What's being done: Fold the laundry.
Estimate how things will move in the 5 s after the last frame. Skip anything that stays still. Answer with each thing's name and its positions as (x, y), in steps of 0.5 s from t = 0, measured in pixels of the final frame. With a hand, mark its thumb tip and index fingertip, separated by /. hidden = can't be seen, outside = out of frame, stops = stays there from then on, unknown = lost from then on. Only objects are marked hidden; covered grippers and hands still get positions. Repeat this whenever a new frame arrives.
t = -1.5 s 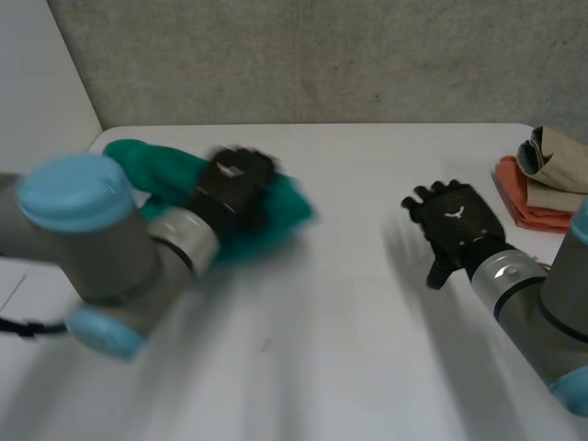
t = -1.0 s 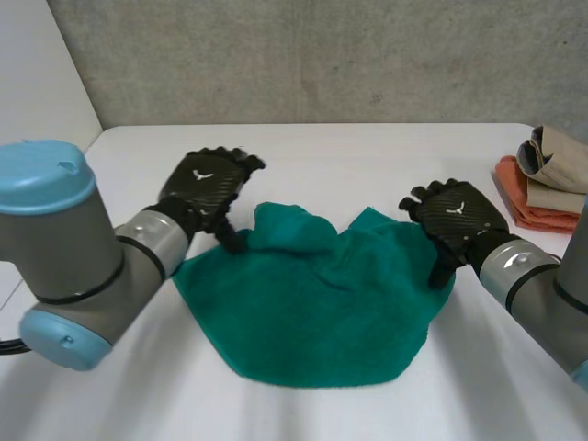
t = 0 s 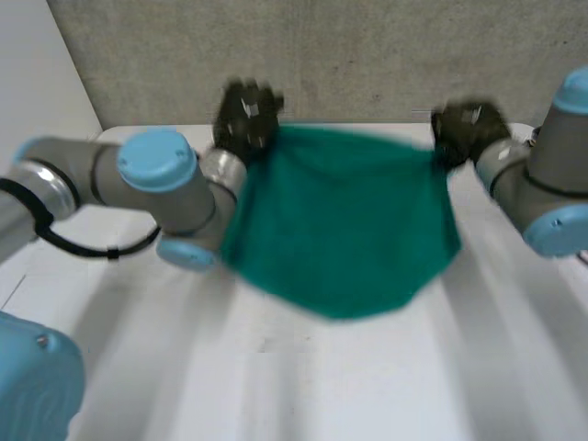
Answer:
green towel: (342, 219) (334, 237) (325, 255) (317, 274) (315, 270) (313, 265) (321, 261) (331, 256) (318, 177) (303, 214) (311, 234)
left robot hand: (266, 147)/(277, 124) (247, 194)/(260, 167) (227, 242)/(243, 210) (208, 289)/(226, 253) (198, 266)/(215, 232) (188, 242)/(204, 212) (180, 236)/(193, 209) (171, 235)/(182, 210) (180, 157)/(188, 130) (173, 223)/(183, 184) (168, 252)/(181, 199)
right robot hand: (443, 165)/(436, 145) (453, 216)/(435, 178) (462, 267)/(433, 210) (472, 318)/(431, 243) (463, 320)/(427, 248) (455, 323)/(423, 253) (470, 283)/(443, 234) (492, 232)/(469, 209) (442, 157)/(424, 130) (428, 287)/(398, 252) (429, 321)/(396, 279)

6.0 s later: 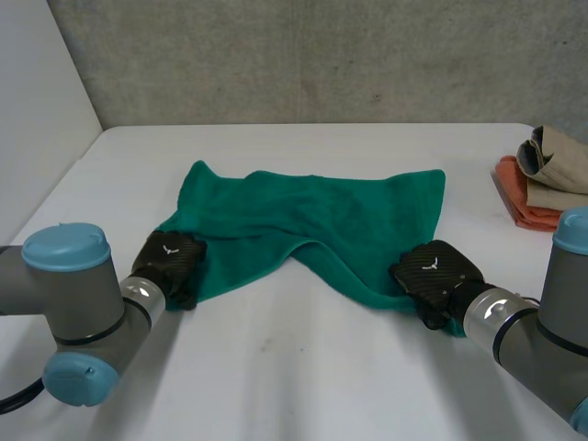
green towel: (311, 234) (312, 235) (313, 236) (314, 237) (314, 237) (315, 237) (318, 237) (319, 237) (311, 240) (304, 250) (311, 270)
left robot hand: (188, 306)/(201, 260) (185, 308)/(201, 258) (181, 310)/(201, 256) (177, 312)/(200, 254) (179, 299)/(200, 243) (180, 295)/(199, 243) (175, 271)/(192, 237) (155, 258)/(172, 221) (141, 264)/(157, 229) (128, 264)/(141, 233) (137, 259)/(149, 231)
right robot hand: (432, 325)/(398, 280) (436, 326)/(402, 281) (440, 326)/(406, 282) (444, 326)/(411, 283) (443, 329)/(410, 284) (443, 330)/(410, 285) (442, 331)/(411, 283) (448, 338)/(428, 282) (472, 313)/(462, 270) (487, 258)/(478, 236) (487, 254)/(468, 230)

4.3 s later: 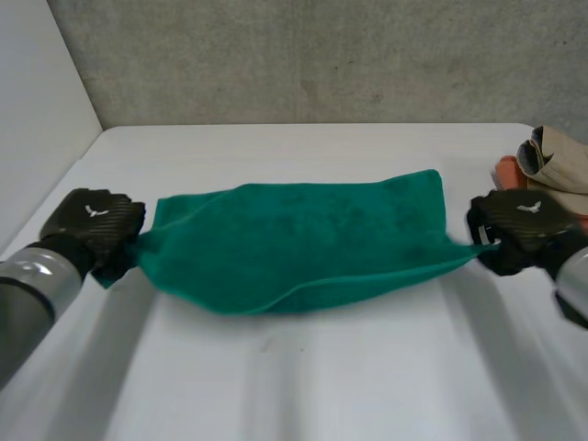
green towel: (301, 242) (309, 262) (315, 276) (317, 270) (339, 272) (357, 275) (318, 279) (321, 286) (300, 283) (292, 286) (289, 291)
left robot hand: (124, 266)/(138, 234) (133, 261)/(146, 232) (144, 255)/(156, 219) (157, 259)/(175, 190) (158, 273)/(182, 193) (150, 271)/(174, 189) (146, 271)/(170, 188) (247, 286)/(275, 205) (206, 272)/(228, 186) (215, 259)/(242, 170) (246, 248)/(282, 156)
right robot hand: (487, 260)/(481, 239) (487, 256)/(472, 233) (487, 241)/(464, 207) (488, 255)/(463, 192) (528, 309)/(508, 259) (493, 271)/(473, 241) (289, 290)/(240, 248) (381, 331)/(357, 291) (299, 328)/(264, 287) (291, 320)/(255, 264) (317, 311)/(284, 237)

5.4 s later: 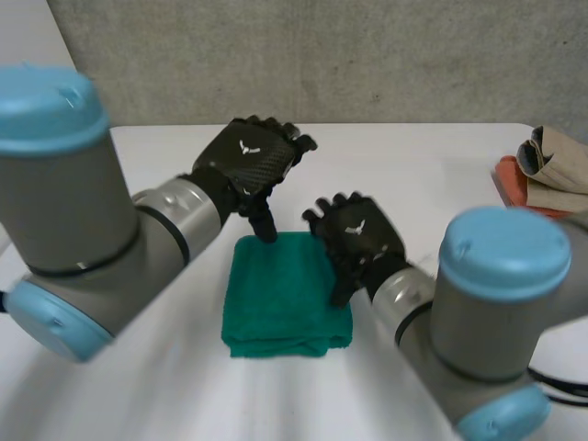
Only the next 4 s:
green towel: (287, 295) (287, 295) (287, 295) (297, 289) (351, 259) (405, 229) (455, 206) (504, 185) (553, 163)
left robot hand: (270, 239)/(314, 145) (274, 241)/(322, 147) (277, 243)/(329, 148) (280, 246)/(335, 150) (282, 249)/(336, 153) stops
right robot hand: (337, 303)/(307, 216) (323, 322)/(290, 238) (309, 341)/(273, 259) (310, 347)/(274, 271) (373, 300)/(343, 243) (435, 253)/(412, 215) outside outside outside

